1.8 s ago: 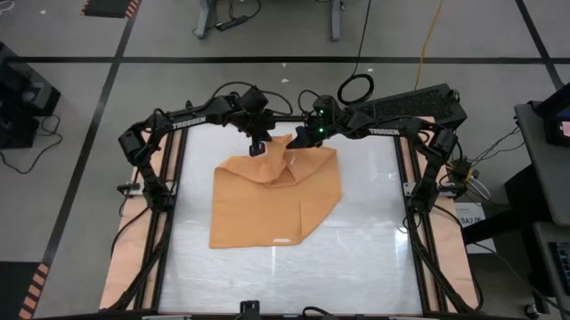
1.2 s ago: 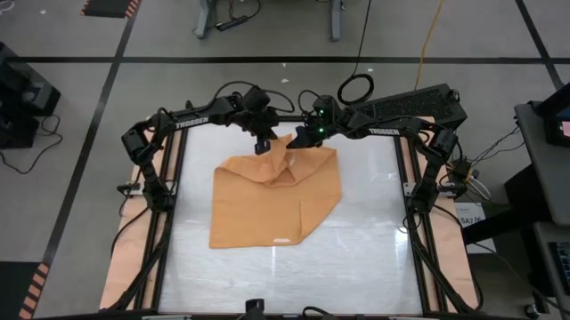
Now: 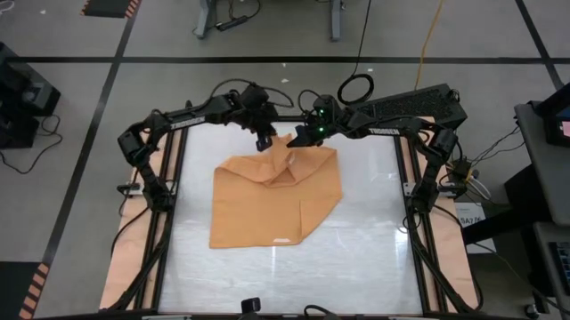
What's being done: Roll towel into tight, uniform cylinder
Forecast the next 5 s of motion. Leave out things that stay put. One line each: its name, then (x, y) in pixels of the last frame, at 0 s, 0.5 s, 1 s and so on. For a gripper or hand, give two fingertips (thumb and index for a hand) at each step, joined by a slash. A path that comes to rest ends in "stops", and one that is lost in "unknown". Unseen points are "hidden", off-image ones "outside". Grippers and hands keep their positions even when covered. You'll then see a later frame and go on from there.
orange towel: (273, 195) (273, 195) (273, 195) (273, 195) (273, 195) (277, 189) (280, 156) (278, 96) (285, 113) (292, 131) (297, 146)
hand on the left: outside outside outside (254, 310)/(254, 301) (259, 310)/(265, 301) (246, 312)/(250, 304) (227, 316)/(226, 308) outside outside outside outside
robot's left gripper: (275, 131)/(275, 134) (276, 108)/(279, 117) (282, 118)/(282, 128) (281, 130)/(279, 137) (286, 134)/(284, 140) (288, 115)/(288, 115) (267, 56)/(267, 56) (241, 18)/(241, 18) (252, 48)/(252, 48) (230, 87)/(236, 95) (222, 1)/(234, 3)
robot's right gripper: (287, 146)/(287, 146) (293, 141)/(293, 141) (304, 144)/(304, 144) (310, 149)/(310, 149) (311, 151)/(311, 151) (316, 138)/(316, 138) (303, 81)/(303, 81) (319, 34)/(319, 34) (316, 56)/(316, 56) (320, 79)/(320, 79) (319, 95)/(319, 95)

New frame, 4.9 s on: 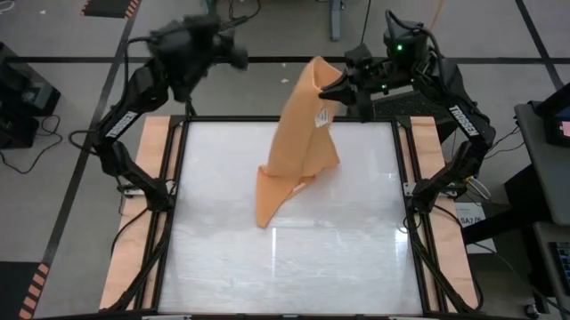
orange towel: (297, 145) (296, 150) (294, 155) (293, 159) (293, 162) (294, 165) (292, 154) (287, 148) (286, 169) (289, 178) (291, 184)
robot's left gripper: (219, 18)/(232, 23) (269, 29)/(274, 28) (287, 46)/(288, 51) (304, 76)/(299, 81) (310, 94)/(311, 93) (309, 109)/(309, 109) (273, 63)/(273, 63) (249, 51)/(254, 55) (278, 72)/(278, 87) (299, 115)/(293, 120) (317, 124)/(311, 131)
robot's right gripper: (319, 96)/(319, 96) (312, 76)/(312, 76) (297, 111)/(297, 111) (301, 119)/(301, 119) (301, 122)/(301, 122) (303, 126)/(303, 126) (300, 97)/(300, 97) (286, 87)/(286, 87) (295, 131)/(295, 131) (304, 131)/(304, 131) (308, 138)/(308, 138)

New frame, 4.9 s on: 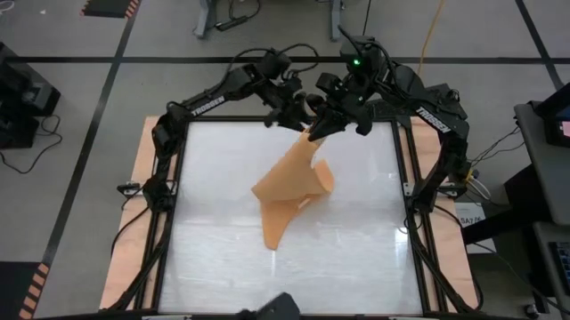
orange towel: (291, 185) (292, 181) (291, 184) (291, 154) (284, 132) (283, 113) (283, 133) (283, 160) (281, 181) (297, 199) (297, 163)
robot's left gripper: (311, 125)/(305, 131) (326, 134)/(323, 136) (318, 115)/(318, 115) (287, 77)/(287, 77) (259, 55)/(259, 55) (242, 49)/(242, 49) (235, 71)/(234, 72) (252, 108)/(252, 108) (239, 145)/(238, 145) (260, 148)/(260, 148) (264, 102)/(264, 103)
robot's right gripper: (309, 138)/(309, 138) (308, 140)/(308, 140) (308, 136)/(308, 136) (312, 98)/(312, 98) (317, 69)/(317, 69) (321, 37)/(321, 37) (327, 67)/(327, 67) (321, 98)/(321, 98) (337, 144)/(337, 144) (352, 137)/(352, 137) (331, 94)/(331, 94)

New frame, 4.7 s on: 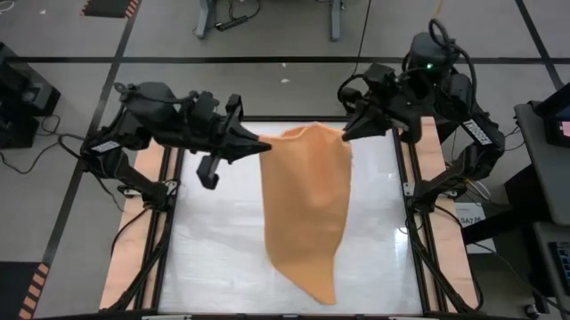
orange towel: (306, 207) (291, 134) (284, 89) (282, 111) (280, 133) (278, 156) (276, 149) (275, 143) (285, 159) (295, 166) (288, 157)
robot's left gripper: (270, 143)/(270, 144) (255, 68)/(255, 69) (234, 61)/(234, 61) (230, 62)/(230, 63) (221, 94)/(221, 94) (225, 111)/(224, 112) (249, 91)/(249, 91) (234, 93)/(234, 93) (230, 116)/(230, 117) (274, 69)/(274, 69) (268, 66)/(268, 66)
robot's right gripper: (343, 137)/(343, 137) (336, 51)/(336, 51) (358, 34)/(358, 34) (364, 38)/(364, 38) (360, 81)/(360, 81) (354, 107)/(354, 107) (344, 100)/(344, 100) (340, 95)/(340, 95) (366, 122)/(366, 122) (332, 98)/(332, 98) (312, 78)/(312, 78)

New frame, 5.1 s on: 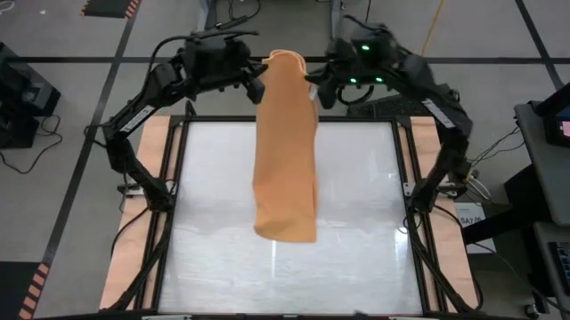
orange towel: (286, 154) (283, 156) (283, 154) (283, 155) (284, 159) (284, 159) (285, 168) (285, 181) (283, 188) (281, 194) (281, 194)
robot's left gripper: (266, 66)/(266, 66) (263, 74)/(263, 74) (265, 74)/(265, 74) (249, 72)/(258, 79) (268, 149)/(270, 155) (274, 178)/(274, 180) (274, 187)/(274, 188) (274, 199)/(274, 200) (271, 218)/(272, 219) (273, 217)/(273, 219) (268, 216)/(267, 218)
robot's right gripper: (307, 77)/(307, 77) (301, 77)/(301, 77) (302, 74)/(302, 74) (299, 75)/(299, 75) (300, 74)/(300, 74) (302, 78)/(302, 78) (310, 78)/(315, 73) (315, 131)/(317, 123) (314, 169)/(316, 160) (317, 203)/(323, 193) (329, 222)/(334, 213)

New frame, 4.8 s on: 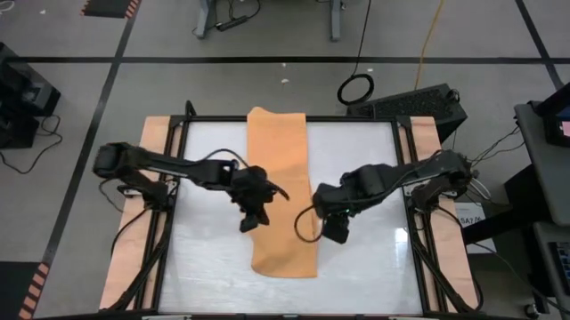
robot's left gripper: (268, 222)/(268, 224) (263, 223)/(263, 226) (247, 243)/(249, 250) (246, 262)/(247, 276) (253, 265)/(257, 277) (258, 264)/(259, 266) (269, 277)/(269, 278) (268, 264)/(268, 264) (273, 264)/(273, 264) stops
robot's right gripper: (334, 220)/(338, 209) (309, 236)/(314, 232) (322, 247)/(329, 242) (317, 255)/(322, 249) (318, 260)/(323, 254) (318, 260)/(323, 255) (322, 260)/(326, 254) (331, 279)/(329, 268) (321, 289)/(319, 277) (324, 275)/(324, 260) (323, 265)/(323, 259)

